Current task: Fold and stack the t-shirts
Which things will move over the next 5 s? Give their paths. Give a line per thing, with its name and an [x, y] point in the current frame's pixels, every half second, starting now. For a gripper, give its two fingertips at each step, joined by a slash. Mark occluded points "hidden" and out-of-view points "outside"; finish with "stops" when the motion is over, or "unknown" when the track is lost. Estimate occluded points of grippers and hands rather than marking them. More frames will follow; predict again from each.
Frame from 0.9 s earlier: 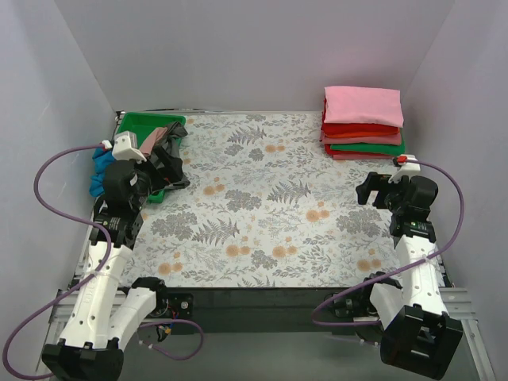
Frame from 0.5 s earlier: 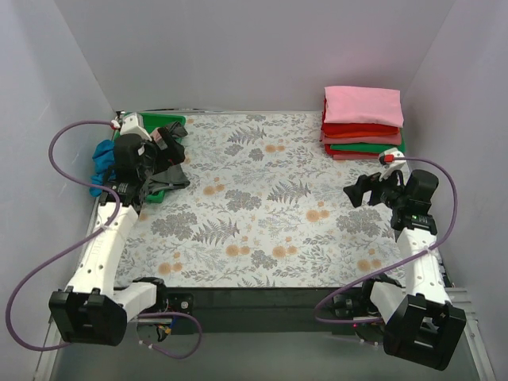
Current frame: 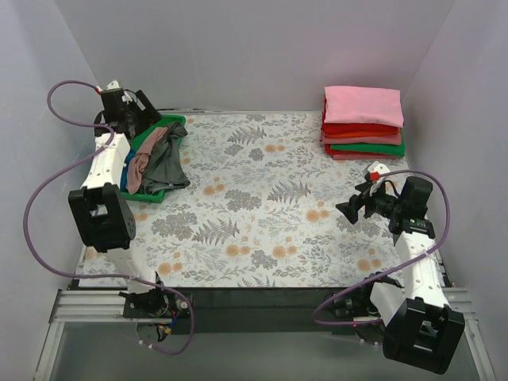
dusty pink printed t-shirt: [143, 158] [143, 158] [137, 140] [131, 123] [124, 111] [131, 85] [242, 134] [269, 181] [288, 223] [286, 225] [281, 212]
robot's left gripper: [142, 129]/[160, 115] [149, 138]/[164, 131] [138, 105]/[140, 104] [92, 43]/[94, 41] [69, 28]/[71, 25] outside [236, 30]/[238, 29] [267, 178]/[269, 178] [234, 247]/[236, 246] [226, 253]/[228, 252] [219, 205]/[222, 204]
robot's right gripper: [337, 203]/[355, 187] [335, 209]/[352, 193] [334, 210]/[351, 193] [335, 209]/[351, 193] [336, 209]/[352, 193] [337, 209]/[353, 193] [338, 212]/[354, 195] [344, 215]/[360, 194] [327, 215]/[336, 200] [306, 190]/[313, 182] [305, 140]/[305, 140]

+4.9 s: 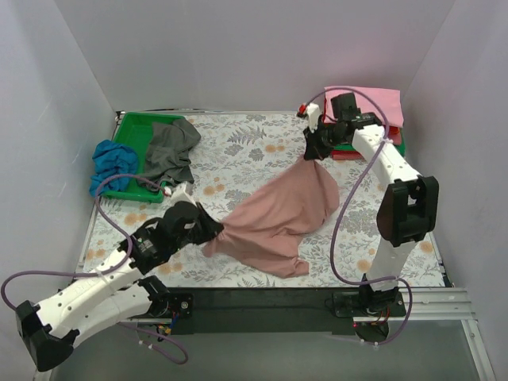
dusty pink printed t-shirt: [279, 218] [298, 156] [283, 204] [278, 221] [278, 221] [278, 221] [281, 223] [283, 225] stops
robot's left gripper: [220, 225]/[222, 224] [200, 143]/[202, 143] [223, 271]/[238, 269] [223, 244]/[242, 240] [215, 233]/[234, 228] [211, 233]/[230, 227] [214, 228]/[235, 224] [211, 221]/[234, 215] [210, 212]/[229, 204] [212, 215]/[229, 209] [217, 218]/[219, 217]
robot's right gripper: [305, 157]/[305, 157] [372, 106]/[372, 106] [350, 243]/[365, 218] [330, 203]/[339, 190] [308, 197]/[317, 190] [327, 194]/[327, 194] [371, 255]/[378, 242] [334, 204]/[344, 189] [330, 192]/[341, 183] [338, 194]/[352, 186] [344, 193]/[344, 193]

